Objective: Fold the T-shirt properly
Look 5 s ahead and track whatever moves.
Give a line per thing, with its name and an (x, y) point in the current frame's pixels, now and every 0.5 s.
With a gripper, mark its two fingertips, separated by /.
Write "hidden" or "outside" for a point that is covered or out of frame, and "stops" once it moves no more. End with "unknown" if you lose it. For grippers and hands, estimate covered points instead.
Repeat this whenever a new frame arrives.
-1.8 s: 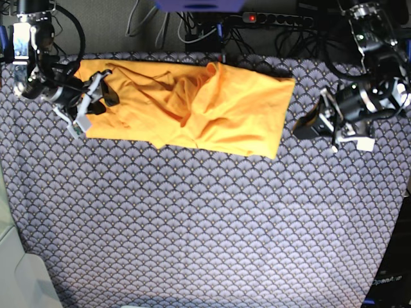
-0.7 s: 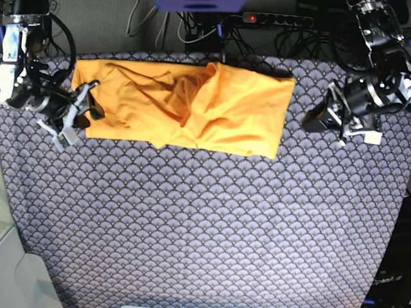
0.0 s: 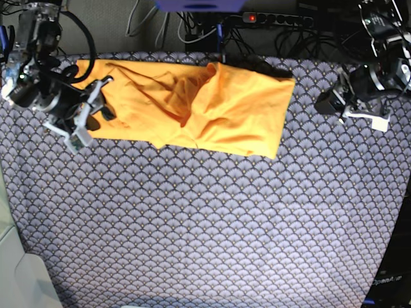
yellow T-shirt: (189, 107) (189, 107) (189, 107) (189, 107) (189, 107) (189, 107) (189, 107) (189, 106) (190, 108) (193, 110) (203, 111)
robot's left gripper: (318, 111)/(318, 111) (320, 107)/(320, 107) (323, 106)/(323, 106) (322, 96)/(322, 96) (322, 93)/(322, 93) (322, 92)/(322, 92) (322, 91)/(322, 91) (322, 93)/(322, 93) (323, 93)/(322, 93) (330, 98)/(330, 98) (329, 102)/(329, 102)
robot's right gripper: (114, 116)/(100, 125) (109, 116)/(95, 126) (92, 106)/(76, 112) (105, 101)/(87, 108) (107, 98)/(90, 105) (93, 98)/(77, 103) (103, 101)/(87, 106) (103, 102)/(100, 103) (99, 109)/(96, 110) (112, 117)/(109, 118) (127, 123)/(124, 124)

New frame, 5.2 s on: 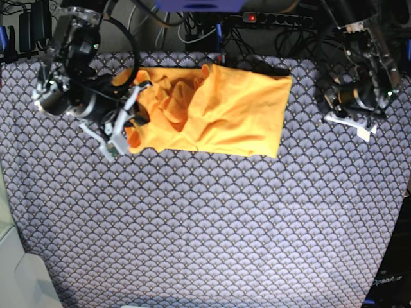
yellow T-shirt: (208, 111) (229, 112) (239, 113) (244, 113) (243, 112) (243, 112) (245, 111) (245, 111) (245, 111) (243, 112) (240, 112)
robot's left gripper: (321, 110)/(321, 110) (312, 109)/(312, 109) (309, 107)/(308, 107) (323, 81)/(323, 81) (328, 69)/(327, 69) (329, 63)/(329, 63) (329, 60)/(329, 60) (326, 52)/(326, 52) (321, 39)/(321, 39) (323, 41)/(323, 41) (313, 64)/(313, 64)
robot's right gripper: (147, 120)/(144, 122) (211, 122)/(208, 125) (255, 123)/(252, 126) (285, 121)/(284, 123) (276, 123)/(273, 126) (290, 123)/(280, 138) (260, 99)/(256, 108) (255, 86)/(254, 88) (272, 119)/(271, 121) (225, 142)/(224, 143) (193, 145)/(192, 146)

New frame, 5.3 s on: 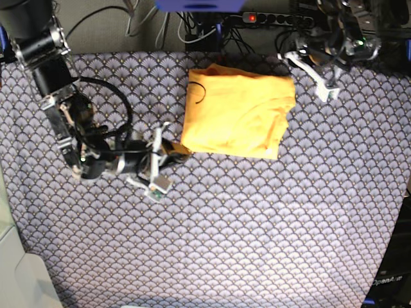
yellow T-shirt: (238, 112) (238, 112) (238, 112) (239, 113) (237, 116) (228, 126) (219, 136) stops
robot's left gripper: (288, 61)/(288, 61) (271, 55)/(270, 55) (267, 77)/(266, 77) (265, 80)/(265, 80) (264, 84)/(264, 84) (249, 123)/(249, 123) (238, 148)/(238, 149) (271, 141)/(271, 141) (320, 85)/(320, 85) (320, 41)/(320, 41) (321, 36)/(321, 36)
robot's right gripper: (188, 154)/(187, 155) (166, 160)/(165, 161) (167, 143)/(166, 144) (176, 159)/(175, 160) (191, 142)/(190, 144) (182, 115)/(181, 117) (189, 94)/(188, 95) (166, 104)/(165, 105) (170, 125)/(169, 127) (245, 116)/(244, 118) (242, 107)/(241, 108)

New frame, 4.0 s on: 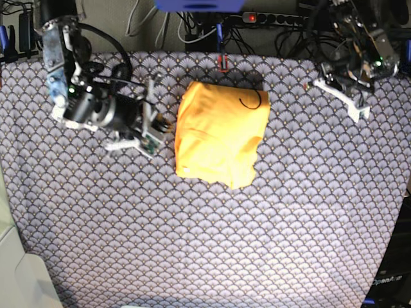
robot's left gripper: (320, 85)/(320, 85) (320, 41)/(320, 41) (321, 36)/(321, 36) (321, 41)/(321, 41) (320, 40)/(320, 40) (320, 40)/(320, 40) (320, 36)/(320, 36) (324, 46)/(324, 46) (321, 28)/(321, 28) (299, 5)/(299, 5) outside
robot's right gripper: (170, 125)/(169, 127) (245, 116)/(244, 118) (242, 107)/(241, 108) (244, 131)/(243, 133) (237, 129)/(237, 131) (246, 157)/(245, 159) (253, 151)/(252, 152) (193, 154)/(192, 156) (92, 88)/(91, 90) (70, 26)/(69, 26) outside

